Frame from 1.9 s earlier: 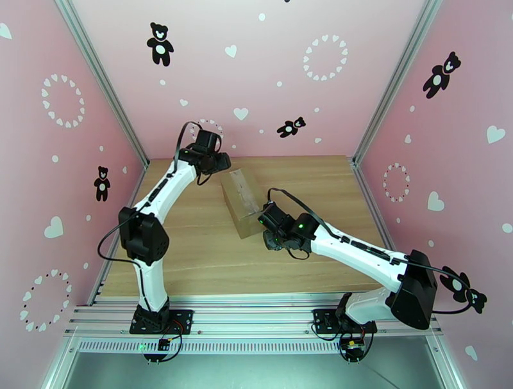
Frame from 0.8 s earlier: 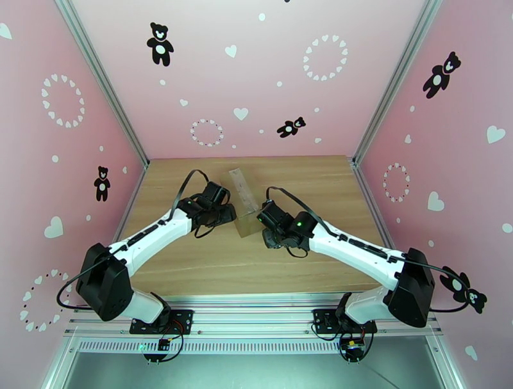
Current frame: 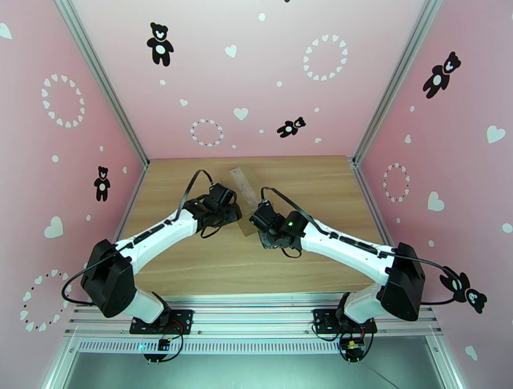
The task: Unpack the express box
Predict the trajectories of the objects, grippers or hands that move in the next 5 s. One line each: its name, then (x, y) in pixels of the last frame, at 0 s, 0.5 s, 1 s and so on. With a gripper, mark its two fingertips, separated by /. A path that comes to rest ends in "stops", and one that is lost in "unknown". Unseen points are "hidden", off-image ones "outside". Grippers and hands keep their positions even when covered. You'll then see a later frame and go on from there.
yellow and black utility knife: (256, 216) (250, 221) (250, 222) (250, 223) (252, 225) (261, 228) (282, 216) (285, 192) (284, 192) (283, 192) (287, 186)
left gripper: (236, 208)/(238, 206) (240, 207)/(242, 205) (239, 201)/(242, 198) (242, 189)/(245, 186) (244, 185)/(247, 183) (244, 182)/(248, 180) (239, 182)/(242, 181) (220, 184)/(223, 182) stops
right gripper: (254, 219)/(258, 216) (248, 223)/(252, 220) (248, 224)/(252, 222) (248, 224)/(252, 223) (250, 227)/(254, 226) (259, 230)/(263, 229) (280, 219)/(285, 218) (284, 195)/(288, 194) (282, 195)/(287, 194) (281, 195)/(286, 195) (285, 189)/(290, 189)

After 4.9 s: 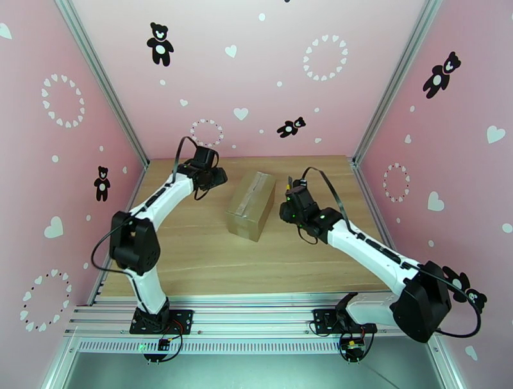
taped cardboard box: (252, 205) (252, 205) (252, 205) (254, 210) (248, 217) (245, 220) (245, 220) (245, 217) stops
yellow and black utility knife: (289, 189) (282, 174) (275, 160) (284, 166) (284, 188) (289, 197) (288, 183) (279, 177) (277, 183) (280, 206) (277, 231)
left gripper: (220, 178)/(223, 176) (223, 197)/(226, 195) (226, 217)/(229, 215) (226, 217)/(228, 215) (216, 210)/(219, 208) (205, 213)/(208, 211) (212, 224)/(215, 221) (219, 219)/(222, 216) (217, 208)/(220, 206) (212, 202)/(215, 199) (213, 191)/(215, 189)
right gripper: (286, 192)/(291, 192) (280, 177)/(284, 176) (274, 162)/(278, 161) (282, 169)/(286, 168) (282, 190)/(286, 190) (287, 200)/(292, 199) (286, 186)/(291, 185) (278, 180)/(282, 179) (276, 187)/(281, 185) (279, 209)/(284, 207) (277, 234)/(281, 232)

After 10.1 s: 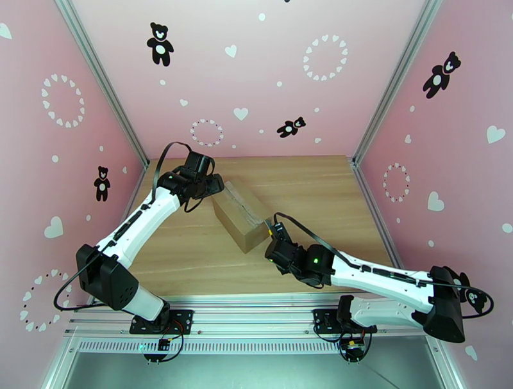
left gripper: (219, 186)/(221, 184) (219, 186)/(221, 184) (219, 186)/(221, 184) (219, 186)/(221, 184) (219, 186)/(221, 184) (219, 186)/(221, 184) (219, 186)/(221, 184) (219, 186)/(222, 184) (219, 189)/(222, 186) (214, 206)/(217, 204) (224, 223)/(227, 221)

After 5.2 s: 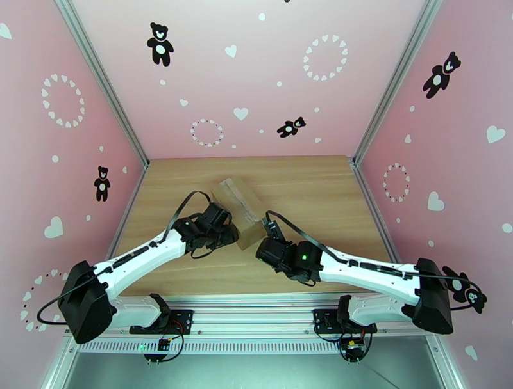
taped cardboard box: (241, 213) (244, 212) (246, 210) (248, 210) stops
left gripper: (232, 228)/(234, 226) (234, 226)/(237, 224) (237, 225)/(239, 222) (239, 225)/(241, 223) (241, 225)/(243, 223) stops

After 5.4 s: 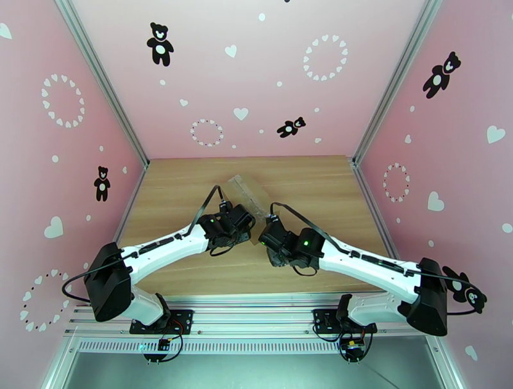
left gripper: (244, 224)/(246, 222) (243, 224)/(245, 222) (241, 223)/(244, 221) (240, 220)/(243, 218) (240, 216)/(243, 213) (241, 211)/(244, 209) (241, 211)/(244, 209) (240, 211)/(242, 208) (231, 222)/(233, 220) stops

